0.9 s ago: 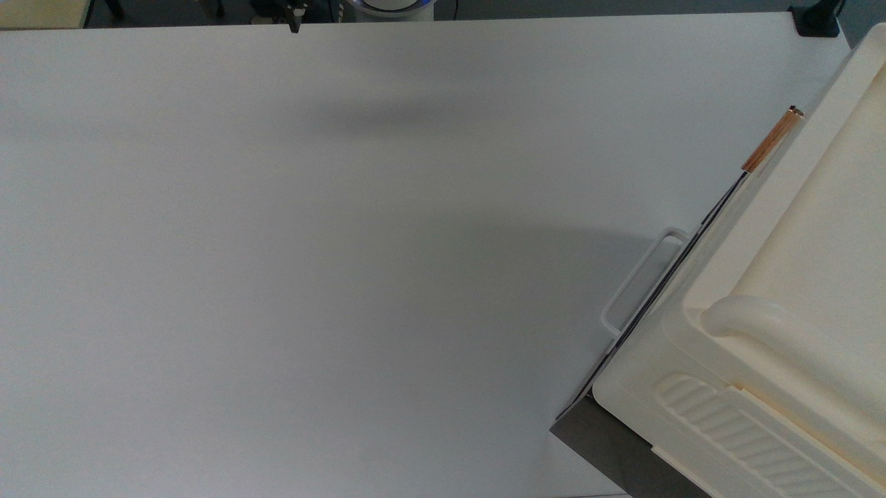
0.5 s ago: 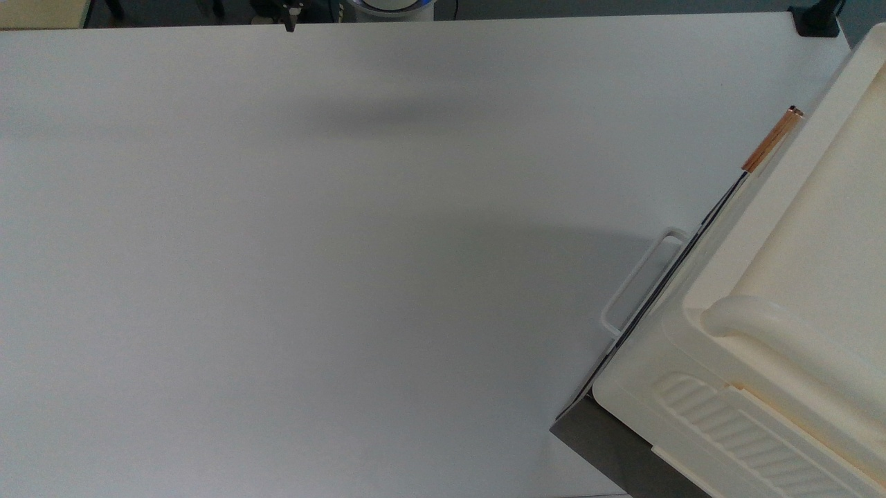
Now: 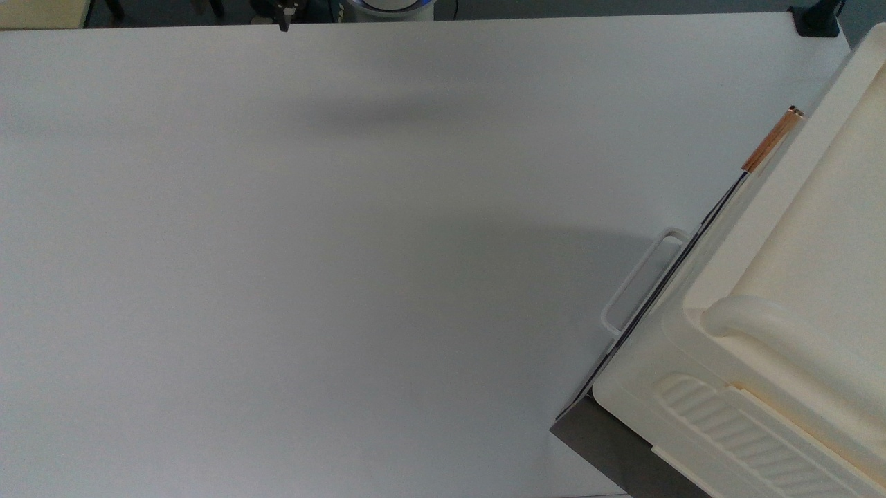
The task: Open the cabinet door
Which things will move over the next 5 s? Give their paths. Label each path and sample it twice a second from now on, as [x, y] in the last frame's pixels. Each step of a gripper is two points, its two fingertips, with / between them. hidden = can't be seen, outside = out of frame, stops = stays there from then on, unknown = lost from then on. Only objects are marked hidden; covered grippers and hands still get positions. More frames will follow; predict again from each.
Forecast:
gripper: [206, 16]/[283, 32] [197, 14]/[274, 31] [201, 15]/[279, 33] [201, 15]/[279, 33] [202, 16]/[279, 33] [202, 19]/[280, 36] [224, 56]/[303, 70] [340, 110]/[418, 108] [504, 110]/[572, 88] [663, 122]/[709, 97] [745, 145]/[786, 124]

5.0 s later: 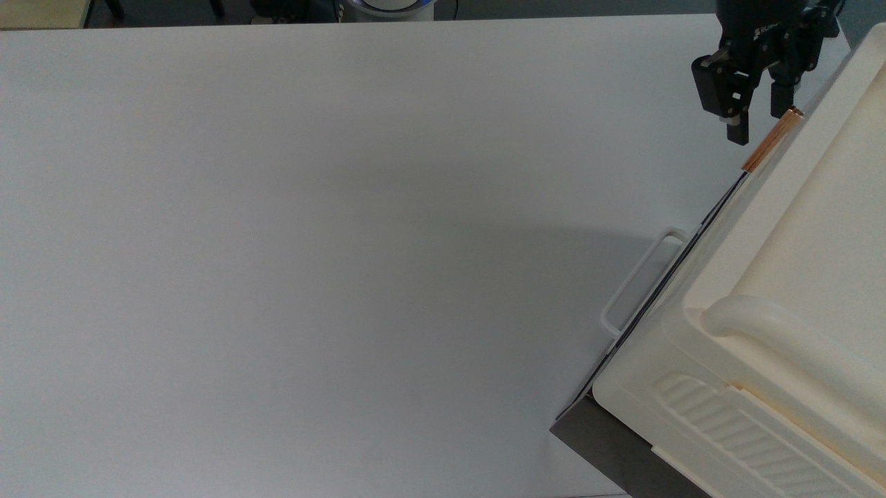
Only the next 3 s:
cream cabinet door with orange handle: [728, 216] [731, 218] [734, 219] [723, 215] [682, 202] [596, 206] [553, 233]
gripper: [744, 145]/[785, 123] [745, 153]/[782, 136] [773, 143]/[788, 137] [772, 141]/[784, 136] [676, 101]/[684, 98] [427, 80]/[496, 80] [294, 66]/[374, 78]

